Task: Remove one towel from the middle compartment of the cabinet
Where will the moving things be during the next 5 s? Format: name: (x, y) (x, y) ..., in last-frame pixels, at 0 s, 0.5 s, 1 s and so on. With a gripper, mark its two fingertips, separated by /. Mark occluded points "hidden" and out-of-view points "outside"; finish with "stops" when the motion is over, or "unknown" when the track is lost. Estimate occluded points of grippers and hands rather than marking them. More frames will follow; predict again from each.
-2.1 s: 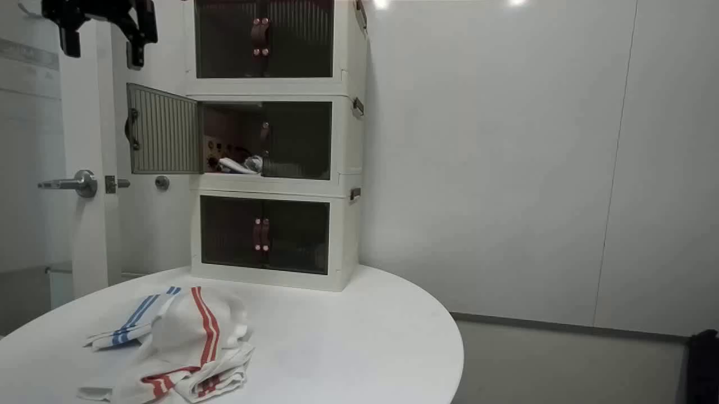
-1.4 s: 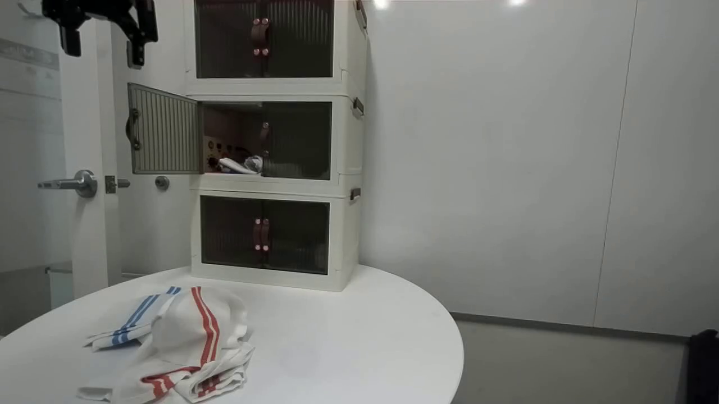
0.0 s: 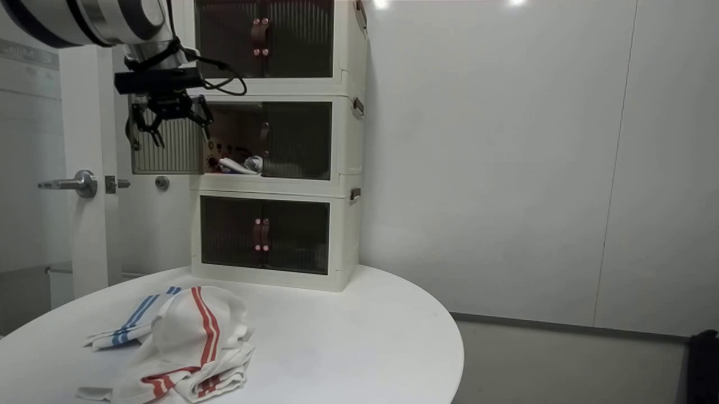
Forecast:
white folded towel with blue stripe: (250, 165) (250, 165) (250, 165) (250, 165) (250, 165) (250, 165) (250, 165) (250, 165) (252, 165) (246, 159) (240, 152)
gripper: (206, 141)/(165, 148) (229, 144)/(196, 157) (237, 142)/(210, 159) (242, 142)/(218, 162) (247, 146)/(227, 168) (253, 149)/(233, 170) (257, 143)/(239, 164) (260, 147)/(244, 167) (261, 156)/(255, 163) (258, 161)/(256, 163) (239, 144)/(237, 146)

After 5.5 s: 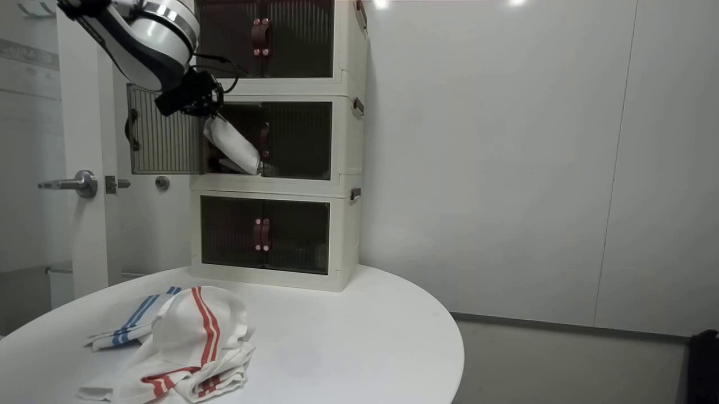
white folded towel with blue stripe: (234, 146) (224, 142) (222, 146) (237, 168) (258, 195) (290, 215) (328, 234) (350, 254) (348, 268) (338, 286) (328, 308)
gripper: (224, 118)/(220, 120) (226, 100)/(222, 102) (236, 95)/(232, 97) (246, 118)/(243, 120) (272, 147)/(268, 149) (301, 165)/(298, 167) (340, 186)/(337, 188) (357, 205)/(354, 207) (357, 215)/(354, 218) (340, 237)/(337, 239) (328, 272)/(323, 275)

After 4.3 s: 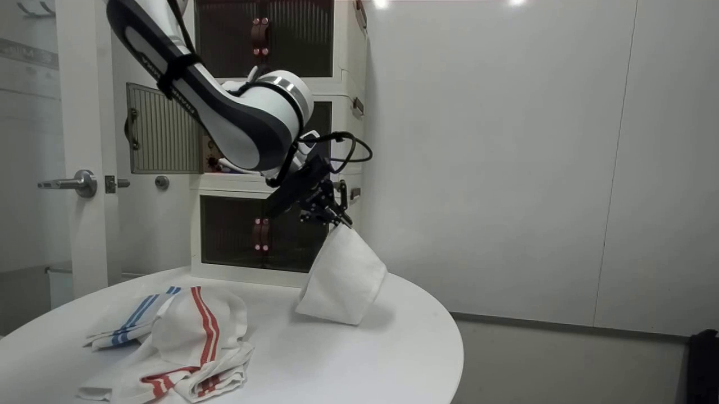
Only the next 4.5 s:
white folded towel with blue stripe: (342, 278) (331, 300) (322, 325) (315, 348) stops
gripper: (348, 227)/(345, 230) (330, 260)/(326, 263) (323, 287)/(308, 299) (311, 259)/(274, 285) (264, 258)/(217, 274) (217, 259)/(173, 260) (175, 249)/(141, 232) (150, 205)/(133, 175) (167, 164)/(152, 141) (177, 142)/(143, 129)

